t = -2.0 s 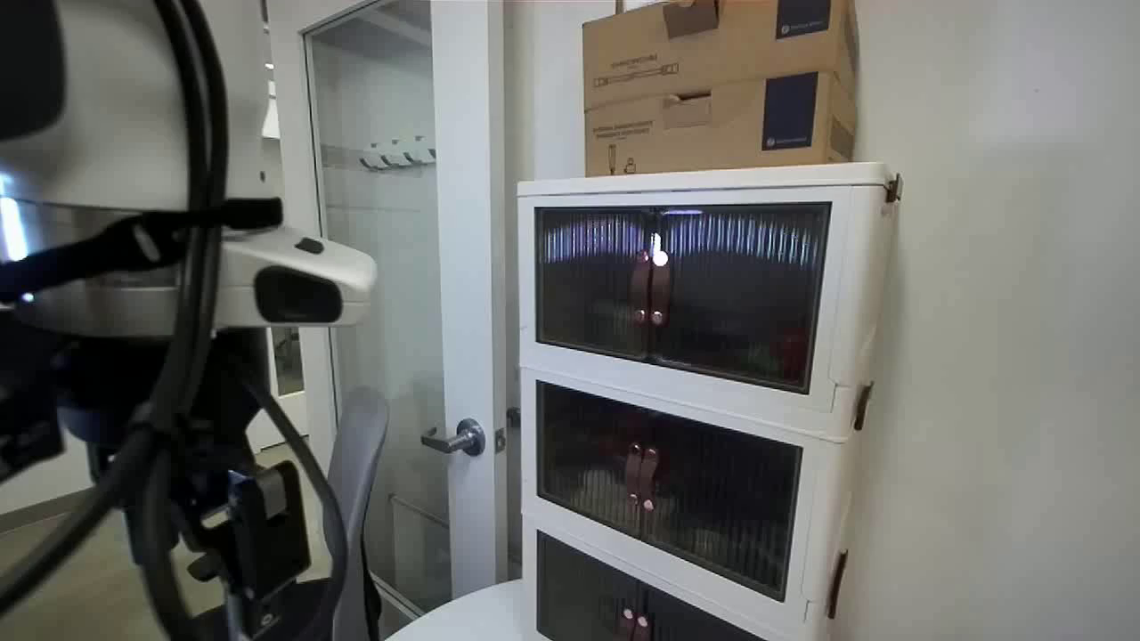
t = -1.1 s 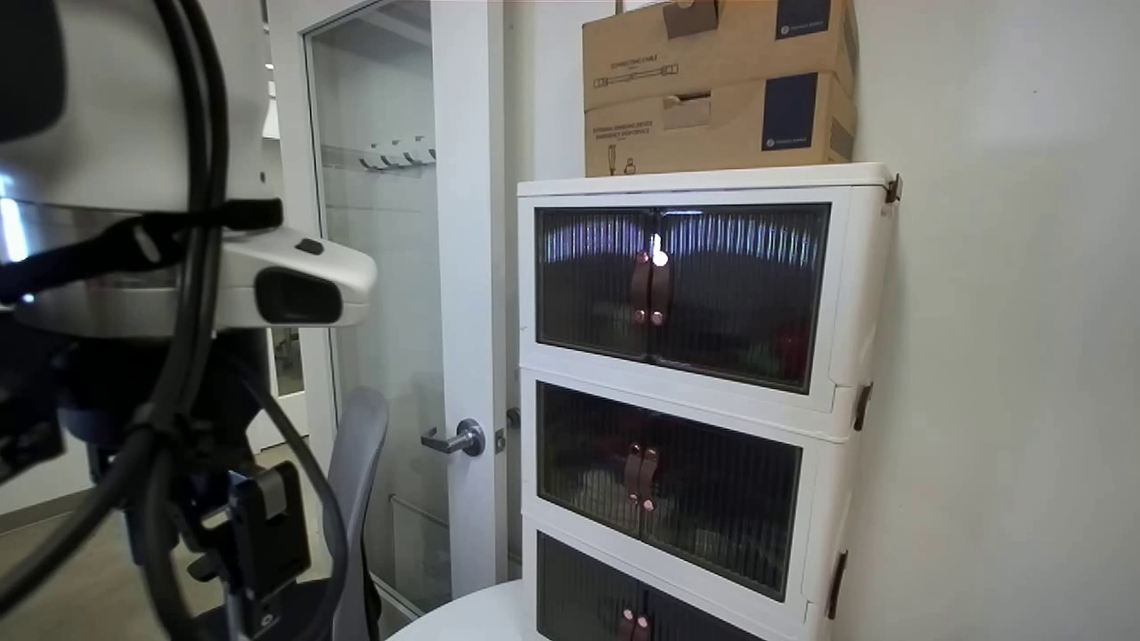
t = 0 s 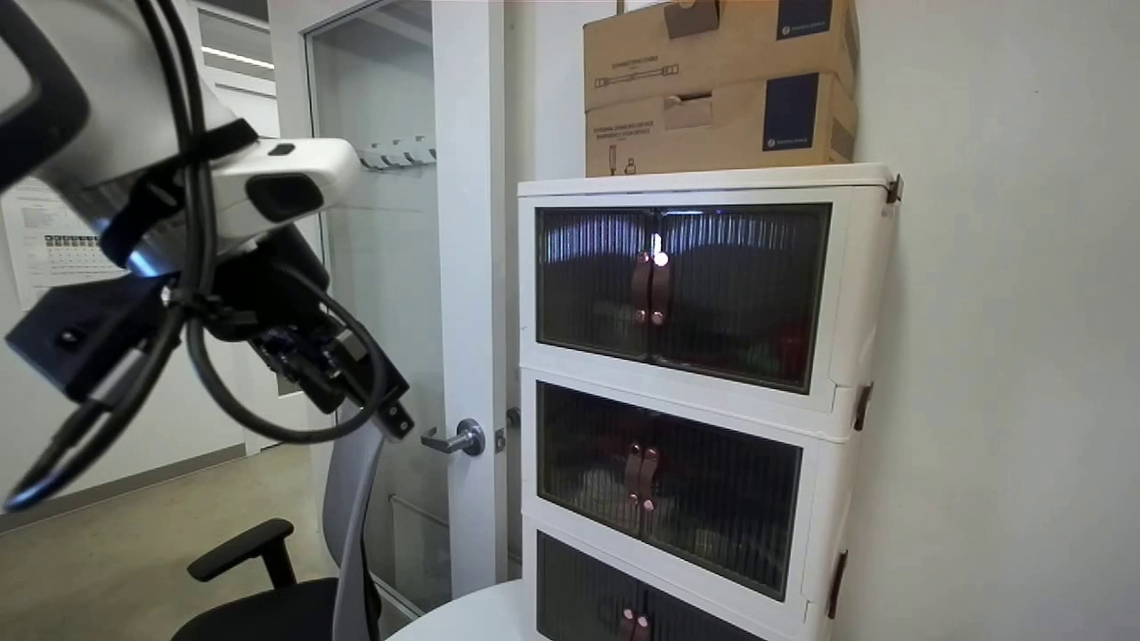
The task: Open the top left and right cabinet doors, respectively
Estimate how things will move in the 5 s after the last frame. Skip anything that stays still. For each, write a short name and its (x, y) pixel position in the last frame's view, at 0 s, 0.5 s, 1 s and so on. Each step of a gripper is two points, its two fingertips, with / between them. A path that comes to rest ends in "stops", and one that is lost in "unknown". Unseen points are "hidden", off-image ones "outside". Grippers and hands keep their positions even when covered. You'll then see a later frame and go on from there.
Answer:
gripper: (405, 432)/(341, 407) (525, 330)/(468, 327) (542, 267)/(501, 274) (606, 310)/(575, 309) (629, 312)/(600, 310) (618, 311)/(599, 293) (623, 300)/(605, 279) (682, 327)/(658, 306) (662, 323)/(638, 307) (643, 305)/(619, 288) (661, 302)/(638, 286)

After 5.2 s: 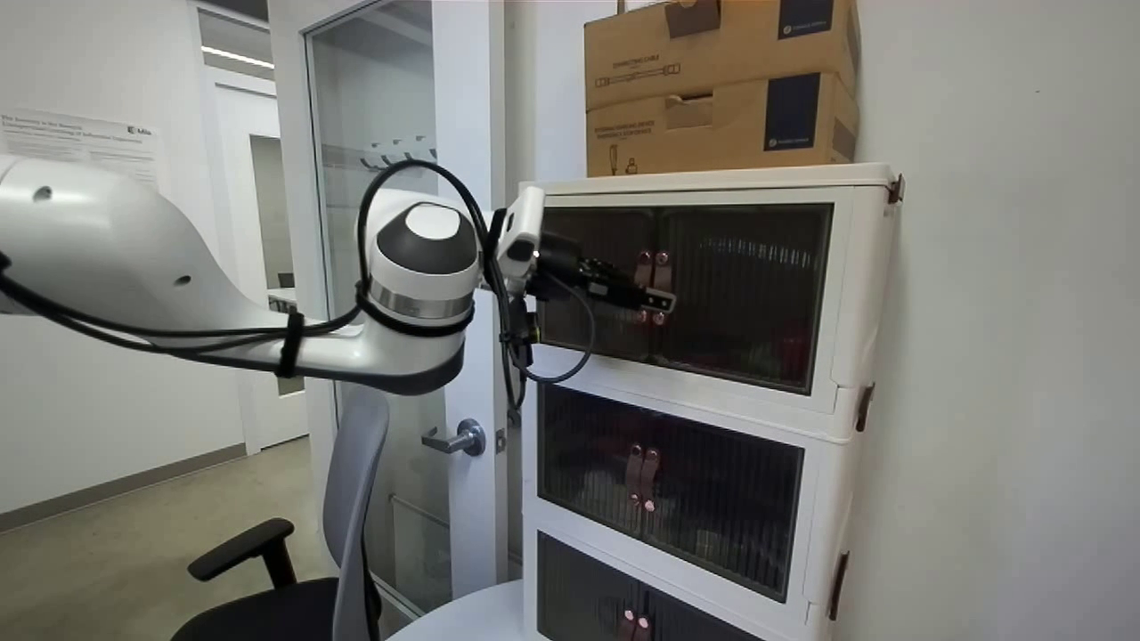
dark ribbed cabinet door: (593, 280) (593, 280) (590, 281) (585, 283) (566, 285) (548, 287) (541, 288) stops
gripper: (668, 306)/(646, 290) (675, 312)/(656, 297) (666, 311)/(651, 298) (663, 315)/(644, 304) (625, 321)/(600, 312) (590, 321)/(551, 311) (551, 329)/(502, 322) (518, 326)/(464, 317) (463, 344)/(408, 327) (490, 391)/(444, 371) (485, 468)/(451, 450)

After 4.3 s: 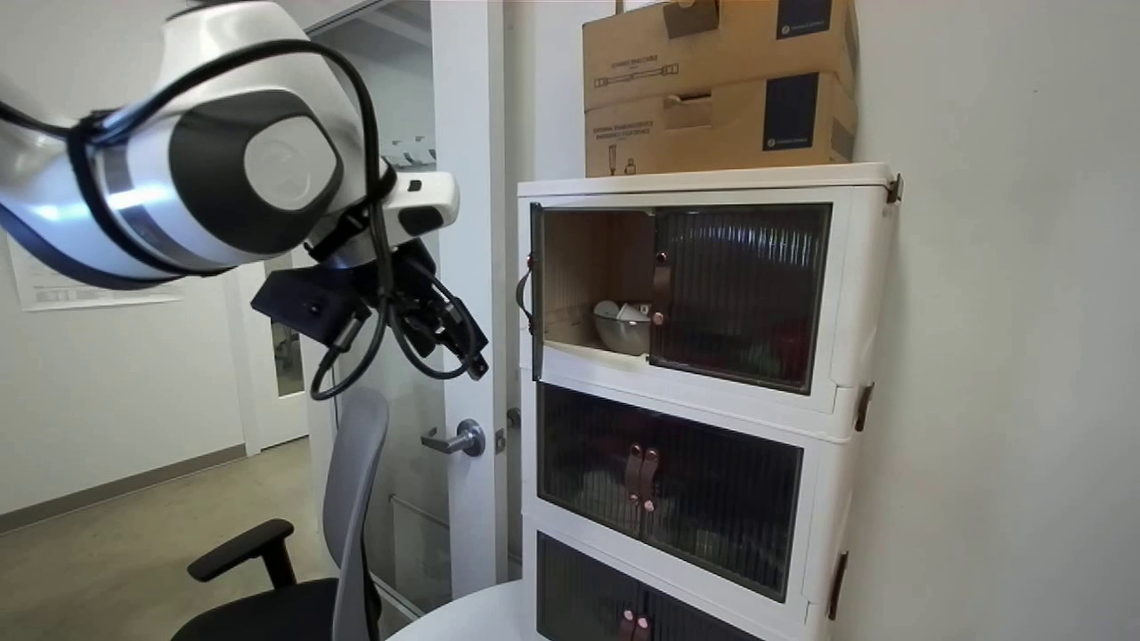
gripper: (480, 373)/(431, 353) (490, 439)/(452, 420) (471, 493)/(443, 478) (589, 427)/(551, 405) (679, 335)/(625, 315) (702, 292)/(641, 279) (701, 292)/(640, 279) (711, 273)/(646, 264) (729, 258)/(647, 254) (772, 262)/(679, 256) (714, 258)/(636, 242)

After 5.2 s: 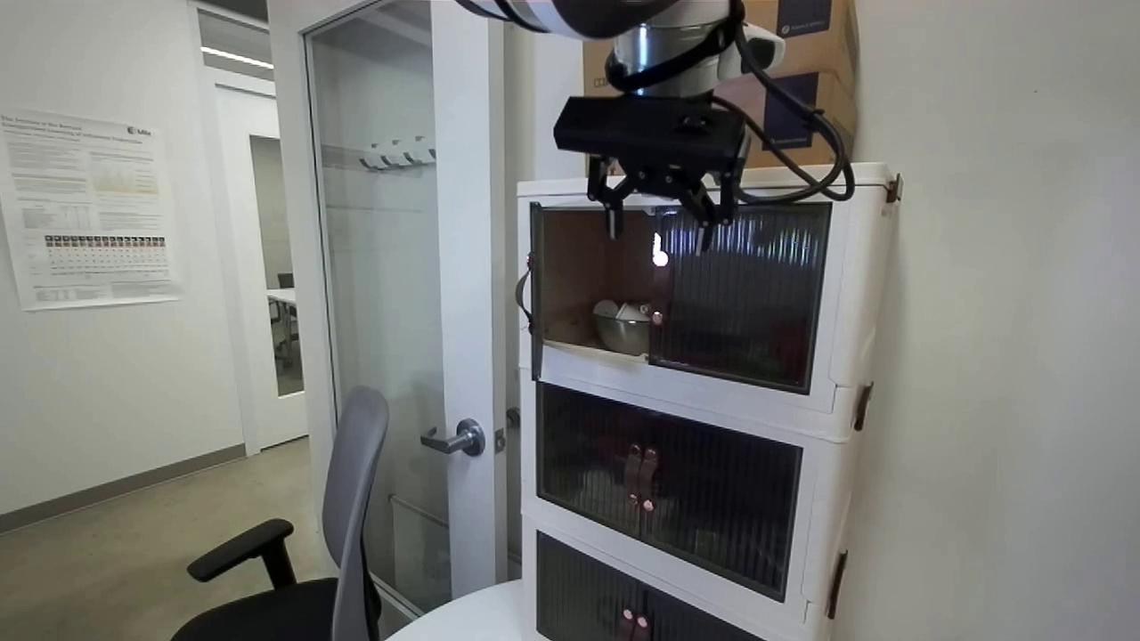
gripper: (701, 256)/(624, 241) (716, 260)/(638, 256) (728, 267)/(653, 258) (750, 297)/(672, 277) (747, 294)/(671, 278) (664, 268)/(597, 252) (672, 264)/(604, 248) (703, 279)/(632, 263) (663, 290)/(595, 277) (669, 292)/(601, 282) (659, 305)/(592, 295)

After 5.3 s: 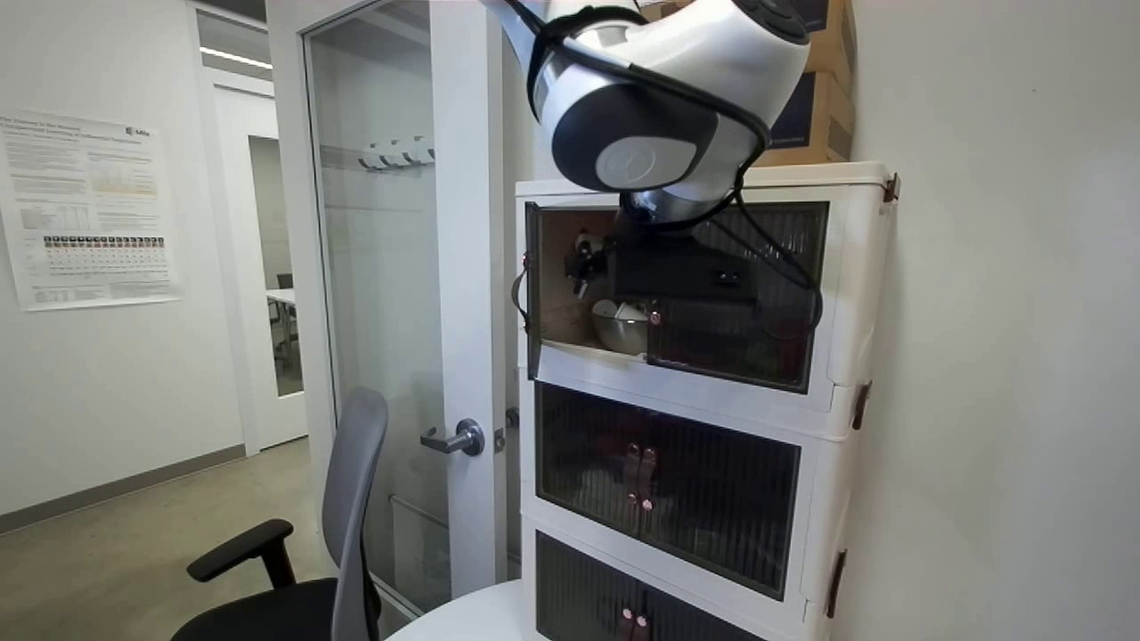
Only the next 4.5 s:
gripper: (650, 305)/(584, 301) (643, 305)/(580, 302) (629, 316)/(564, 306) (630, 329)/(560, 317) (640, 342)/(562, 329) (670, 310)/(587, 320) (775, 298)/(679, 326) (886, 443)/(754, 462) outside/(569, 633) outside

